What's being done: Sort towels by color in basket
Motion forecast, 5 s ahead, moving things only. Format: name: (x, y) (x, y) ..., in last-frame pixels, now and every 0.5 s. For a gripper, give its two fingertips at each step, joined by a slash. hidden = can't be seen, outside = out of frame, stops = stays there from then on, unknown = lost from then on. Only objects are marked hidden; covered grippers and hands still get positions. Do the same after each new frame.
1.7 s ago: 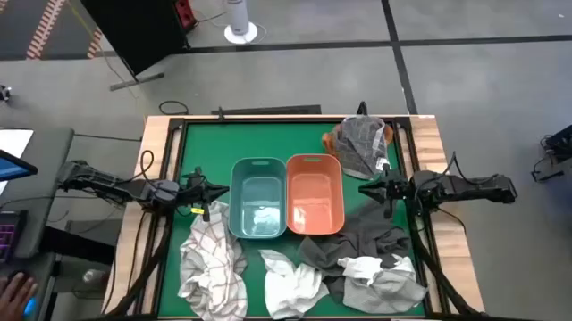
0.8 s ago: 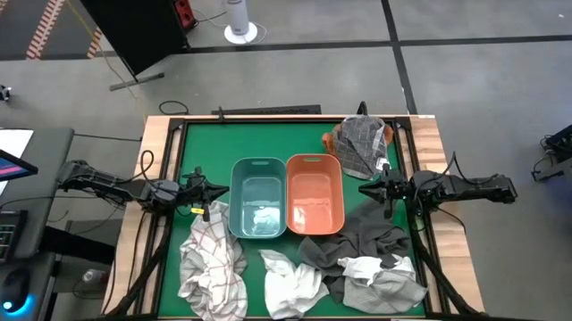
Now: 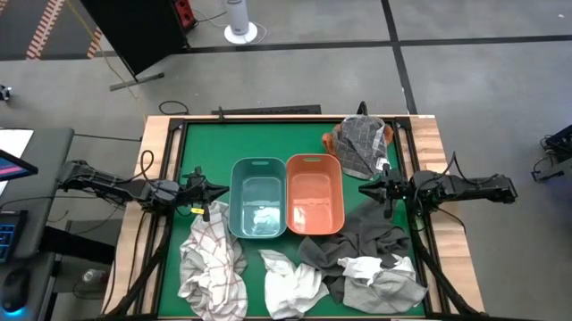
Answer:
white checkered towel: (214, 261) (214, 261) (214, 261) (214, 261) (214, 261) (214, 261) (214, 261) (214, 261) (215, 256) (207, 230) (209, 233)
light gray towel: (207, 251) (207, 251) (207, 251) (207, 251) (207, 251) (207, 251) (207, 251) (207, 251) (207, 246) (198, 232) (199, 232)
robot's left gripper: (230, 189)/(230, 189) (230, 189)/(230, 189) (227, 177)/(227, 177) (224, 172)/(224, 172) (226, 159)/(226, 159) (220, 196)/(222, 205) (214, 214)/(218, 225) (216, 223)/(218, 227) (214, 213)/(214, 213) (195, 191)/(195, 191) (189, 195)/(189, 197)
robot's right gripper: (359, 190)/(359, 187) (359, 190)/(359, 187) (362, 181)/(361, 179) (382, 148)/(381, 148) (366, 156)/(365, 155) (334, 149)/(338, 142) (320, 158)/(324, 147) (320, 166)/(323, 155) (323, 163)/(327, 152) stops

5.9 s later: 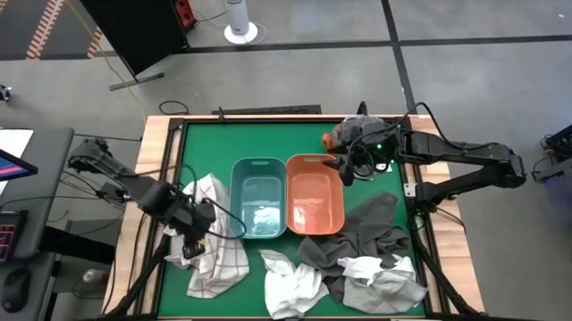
white checkered towel: (213, 239) (213, 239) (214, 239) (211, 226) (208, 176) (219, 158) (247, 169) (271, 181) (264, 182) (258, 184) (254, 186)
robot's left gripper: (201, 232)/(203, 241) (205, 226)/(205, 238) (206, 233)/(206, 234) (193, 185)/(193, 185) (157, 125)/(157, 125) (181, 100)/(181, 100) (243, 113)/(243, 113) (249, 146)/(249, 146) (208, 155)/(208, 155) (193, 139)/(193, 139) (197, 143)/(197, 143)
robot's right gripper: (323, 162)/(327, 151) (322, 164)/(327, 152) (321, 163)/(326, 151) (321, 162)/(325, 151) (321, 161)/(325, 150) (320, 158)/(325, 148) (337, 146)/(342, 137) (341, 147)/(347, 137) (330, 151)/(335, 141) (300, 180)/(304, 167) (256, 191)/(260, 177)

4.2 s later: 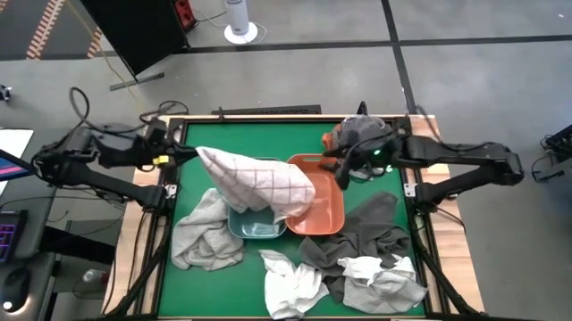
white checkered towel: (260, 183) (256, 185) (252, 187) (251, 191) (260, 197) (265, 199) (260, 202) (260, 202) (259, 202) stops
robot's left gripper: (201, 151)/(201, 151) (198, 142)/(198, 142) (202, 138)/(202, 138) (250, 154)/(250, 154) (269, 186)/(269, 186) (269, 202)/(269, 202) (255, 210)/(258, 218) (255, 198)/(256, 211) (286, 192)/(283, 205) (288, 203)/(285, 211) (281, 202)/(281, 202)
robot's right gripper: (318, 165)/(323, 154) (283, 184)/(288, 169) (248, 196)/(252, 180) (287, 188)/(287, 170) (312, 156)/(316, 139) (306, 159)/(311, 143) (310, 159)/(314, 142) (310, 156)/(315, 139) (338, 147)/(346, 131) stops

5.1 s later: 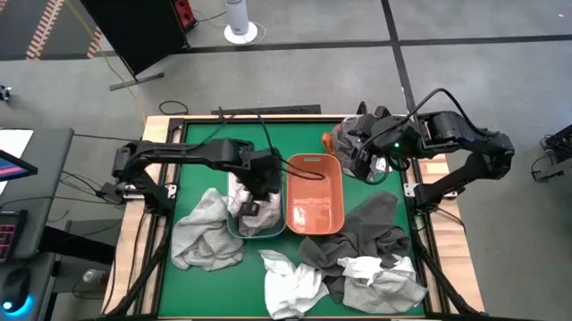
light gray towel: (205, 231) (205, 231) (205, 231) (205, 231) (205, 231) (205, 232) (205, 233) (208, 196) (223, 183) (245, 191) (263, 198)
robot's left gripper: (269, 201)/(269, 201) (254, 202)/(254, 202) (255, 194)/(255, 204) (219, 188)/(220, 202) (201, 205)/(206, 216) (208, 211)/(214, 221) (214, 219)/(214, 219) (201, 179)/(201, 179) (187, 135)/(187, 135) (251, 166)/(251, 166) (253, 197)/(253, 197)
robot's right gripper: (340, 149)/(348, 133) (338, 148)/(346, 132) (337, 148)/(345, 132) (336, 148)/(345, 132) (330, 148)/(338, 131) stops

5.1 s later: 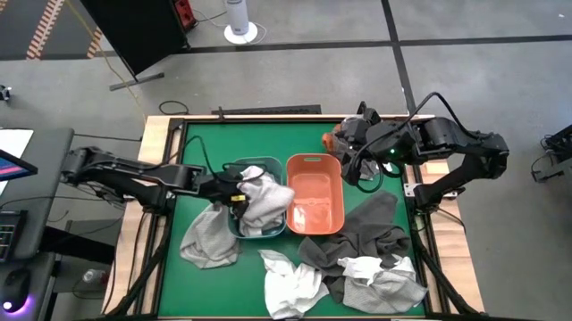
robot's left gripper: (250, 198)/(250, 198) (248, 199)/(251, 203) (252, 174)/(253, 187) (274, 194)/(273, 206) (273, 207)/(273, 208) (256, 196)/(256, 196) (254, 199)/(256, 205) (248, 187)/(252, 200) (236, 177)/(240, 191) (231, 178)/(235, 191) (232, 181)/(237, 193)
robot's right gripper: (328, 152)/(336, 135) (324, 156)/(332, 139) (325, 156)/(333, 139) (325, 156)/(332, 140) (326, 157)/(334, 141) (326, 158)/(334, 141) (327, 160)/(335, 143) (327, 159)/(335, 142) (338, 219)/(335, 201) (370, 252)/(369, 235) (377, 233)/(378, 220)

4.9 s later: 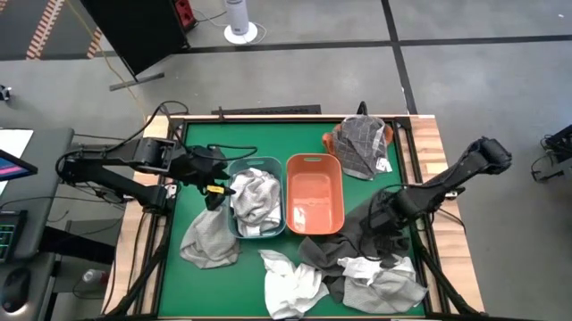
dark gray towel: (355, 247) (355, 246) (353, 228) (343, 179) (353, 121) (332, 105) (328, 126) (323, 146) (321, 163) (320, 175) (320, 186)
robot's left gripper: (231, 179)/(235, 192) (239, 187)/(243, 199) (247, 177)/(250, 190) (251, 172)/(254, 186) (253, 171)/(255, 186) (251, 168)/(254, 181) (250, 167)/(254, 181) (250, 164)/(255, 176) stops
robot's right gripper: (377, 234)/(379, 220) (374, 227)/(374, 226) (369, 193)/(369, 192) (356, 135)/(356, 134) (396, 77)/(396, 75) (356, 82)/(356, 81) (332, 110)/(332, 109) (348, 87)/(348, 86) (326, 162)/(326, 161) (326, 179)/(326, 178) (316, 184)/(316, 182)

